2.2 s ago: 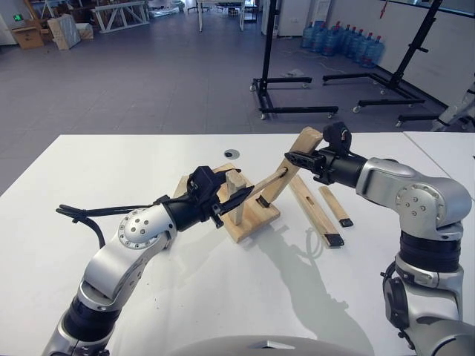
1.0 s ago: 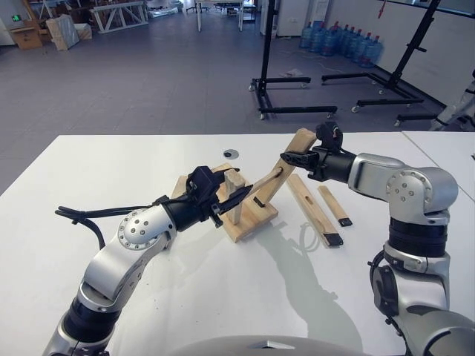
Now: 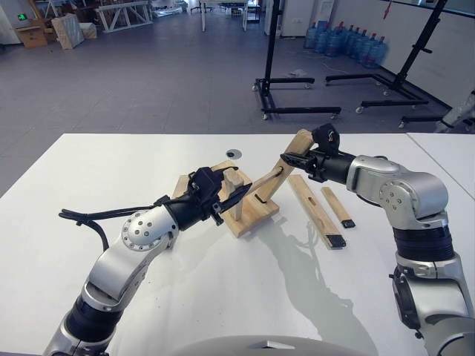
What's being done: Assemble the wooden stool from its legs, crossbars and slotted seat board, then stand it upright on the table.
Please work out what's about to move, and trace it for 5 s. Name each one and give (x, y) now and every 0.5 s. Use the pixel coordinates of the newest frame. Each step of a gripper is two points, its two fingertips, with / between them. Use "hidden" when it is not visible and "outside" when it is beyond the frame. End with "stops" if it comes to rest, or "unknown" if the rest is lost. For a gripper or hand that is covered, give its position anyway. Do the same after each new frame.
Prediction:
slotted wooden seat board: (230, 197) (228, 197) (226, 197) (228, 194) (231, 194) (219, 207) (220, 207) (223, 208) (222, 209) (223, 210) (226, 210)
wooden stool leg: (234, 193) (233, 193) (232, 193) (236, 189) (238, 188) (181, 202) (183, 202) (194, 203) (191, 205) (192, 205) (203, 205)
wooden stool leg: (284, 165) (281, 165) (278, 165) (279, 158) (282, 158) (258, 191) (258, 191) (266, 188) (265, 191) (266, 192) (270, 190)
short wooden crossbar: (260, 182) (256, 182) (253, 182) (256, 177) (259, 177) (220, 202) (220, 202) (230, 202) (229, 204) (230, 205) (236, 203)
left gripper: (238, 168)/(252, 183) (239, 165)/(259, 189) (240, 162)/(266, 194) (207, 79)/(244, 90) (171, 89)/(218, 93) (152, 111)/(199, 115) (112, 182)/(157, 182) (138, 167)/(182, 178) (128, 56)/(191, 72) (153, 72)/(210, 88) (178, 112)/(223, 125)
right gripper: (280, 155)/(289, 153) (271, 167)/(286, 161) (262, 179)/(283, 170) (298, 133)/(313, 131) (286, 132)/(300, 130) (262, 191)/(275, 178) (296, 175)/(320, 177) (272, 178)/(291, 174) (287, 86)/(316, 87) (273, 94)/(302, 93) (264, 117)/(290, 114)

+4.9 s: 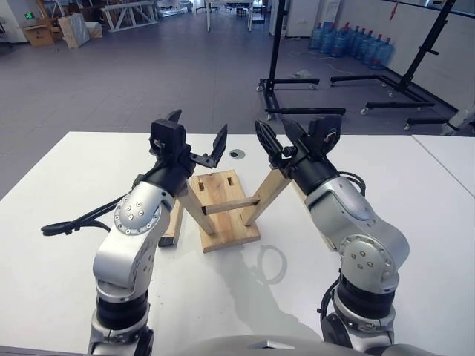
slotted wooden seat board: (224, 210) (233, 210) (243, 210) (250, 207) (255, 201) (259, 197) (257, 196) (249, 192) (244, 191) (240, 190) (240, 194)
wooden stool leg: (194, 205) (239, 204) (284, 202) (305, 191) (312, 174) (317, 159) (311, 151) (294, 139) (289, 139) (285, 139) (289, 145)
wooden stool leg: (267, 193) (280, 178) (293, 164) (293, 152) (285, 142) (277, 134) (265, 132) (245, 128) (242, 128) (238, 127) (243, 130)
short wooden crossbar: (231, 205) (257, 195) (283, 184) (294, 173) (295, 161) (295, 151) (286, 146) (268, 137) (264, 137) (260, 136) (264, 141)
wooden stool leg: (318, 210) (318, 210) (318, 210) (321, 208) (328, 205) (332, 202) stops
left gripper: (181, 110)/(226, 124) (167, 120)/(211, 128) (153, 130)/(195, 133) (150, 136)/(192, 138) (154, 140)/(197, 142) (159, 145)/(202, 147) (167, 149)/(209, 153) (174, 154)/(214, 160) (188, 164)/(221, 176) (202, 174)/(229, 193) (204, 214)/(228, 236)
right gripper: (256, 120)/(282, 117) (296, 103)/(322, 102) (336, 87)/(361, 88) (345, 96)/(370, 97) (333, 123)/(358, 123) (322, 145)/(344, 144) (314, 147)/(323, 144) (299, 143)/(305, 141) (320, 148)/(330, 146) (341, 152)/(354, 152) (355, 154)/(369, 155)

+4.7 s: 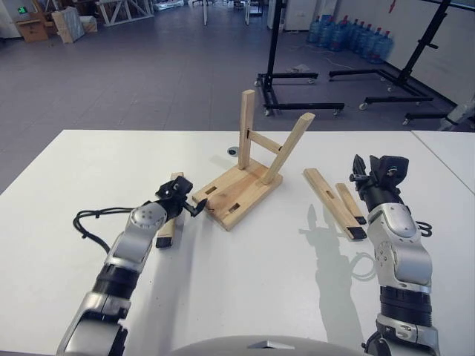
slotted wooden seat board: (238, 194) (242, 194) (242, 193) (252, 196) (257, 198) stops
short wooden crossbar: (349, 202) (349, 202) (349, 202) (349, 202) (349, 202) (354, 198) (366, 187) (378, 175) (371, 111) (251, 113) (239, 123)
left gripper: (178, 182)/(207, 199) (220, 234)/(241, 261) (178, 165)/(206, 177) (173, 165)/(204, 177) (167, 161)/(202, 172) (166, 156)/(203, 163) (169, 154)/(207, 159) (171, 152)/(210, 156) (203, 121)/(229, 118) (240, 83)/(251, 80) (232, 91)/(243, 88)
right gripper: (356, 154)/(370, 155) (354, 154)/(369, 155) (347, 159)/(361, 160) (363, 164)/(376, 166) (365, 179)/(380, 179) (357, 194)/(375, 191) (366, 188)/(382, 186) (374, 182)/(390, 181) (365, 131)/(385, 129) (258, 139)/(273, 130) (245, 149)/(261, 139)

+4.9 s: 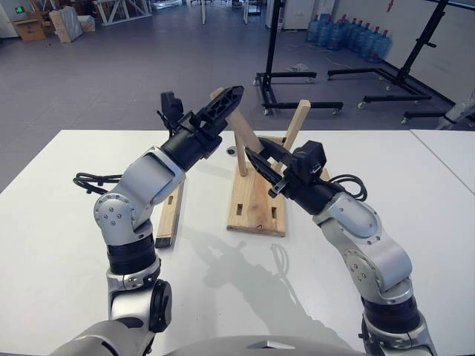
short wooden crossbar: (238, 122) (242, 127) (246, 131) (199, 154) (152, 176) (157, 179) (162, 182) (166, 184) stops
left gripper: (232, 90)/(243, 87) (232, 96)/(242, 94) (231, 103)/(241, 102) (186, 134)/(195, 132) (140, 165)/(149, 162) (146, 168)/(155, 165) (152, 171)/(161, 169) (159, 173)/(167, 172) (162, 172)/(173, 171) (153, 161)/(174, 163) (140, 115)/(159, 113)
right gripper: (245, 148)/(260, 138) (245, 153)/(264, 144) (245, 158)/(269, 149) (259, 160)/(279, 152) (272, 162)/(289, 154) (271, 163)/(289, 155) (270, 163)/(288, 155) (269, 164)/(288, 156) (268, 164)/(285, 156) stops

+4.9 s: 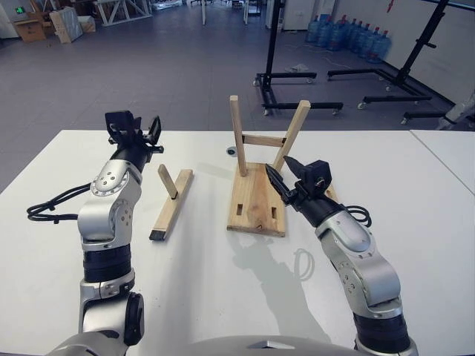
wooden stool leg: (171, 204) (172, 203) (172, 202) (172, 202) (172, 202) (171, 202) (170, 167) (180, 100) (226, 112) (273, 124) (280, 133)
short wooden crossbar: (168, 182) (167, 180) (167, 180) (168, 180) (167, 179) (166, 179) (159, 147) (161, 84) (209, 98) (257, 112) (261, 122)
left gripper: (140, 117)/(158, 116) (143, 105)/(161, 104) (149, 102)/(166, 102) (156, 131)/(173, 131) (141, 161)/(164, 162) (153, 207)/(175, 210) (156, 180)/(174, 183) (162, 126)/(183, 129) (198, 134)/(217, 143) (234, 142)/(252, 157) (243, 147)/(260, 166)
right gripper: (265, 164)/(284, 156) (262, 165)/(280, 157) (260, 166)/(278, 157) (260, 168)/(278, 160) (260, 175)/(278, 168) (260, 178)/(278, 170) (263, 168)/(281, 161) (274, 146)/(291, 143) (287, 122)/(301, 121) (300, 98)/(310, 99) (300, 101)/(311, 102)

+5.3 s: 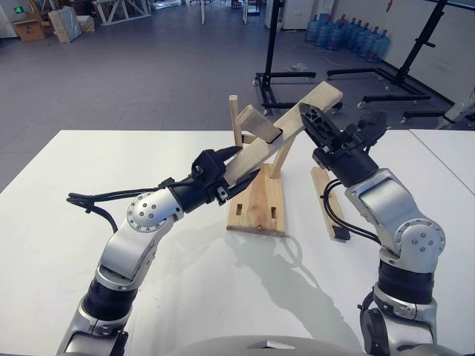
wooden stool leg: (290, 139) (290, 139) (290, 139) (290, 138) (265, 137) stops
wooden stool leg: (238, 136) (238, 136) (239, 137) (240, 138) (217, 145) stops
short wooden crossbar: (263, 141) (263, 141) (264, 141) (264, 142) (242, 144) stops
wooden stool leg: (278, 136) (328, 178) (328, 178) (328, 178) (304, 176) stops
wooden stool leg: (330, 203) (330, 203) (330, 203) (330, 203) (330, 203) (330, 203) (330, 203) (330, 203) (337, 193) (326, 111) (251, 76)
short wooden crossbar: (259, 125) (303, 166) (298, 171) (293, 176) (270, 187) stops
left gripper: (243, 148)/(260, 169) (191, 156)/(210, 172) (201, 165)/(219, 182) (210, 173)/(228, 191) (215, 177)/(232, 196) (199, 170)/(217, 186) (180, 161)/(201, 173) (181, 163)/(202, 174) (179, 157)/(202, 165) (192, 93)/(211, 93) (197, 33)/(212, 29)
right gripper: (299, 104)/(310, 106) (345, 154)/(353, 156) (341, 156)/(351, 158) (336, 158)/(349, 159) (303, 160)/(319, 159) (308, 132)/(329, 130) (385, 128)/(411, 136) (321, 211)/(348, 214) (331, 204)/(352, 204) (328, 141)/(351, 134) (270, 124)/(295, 107)

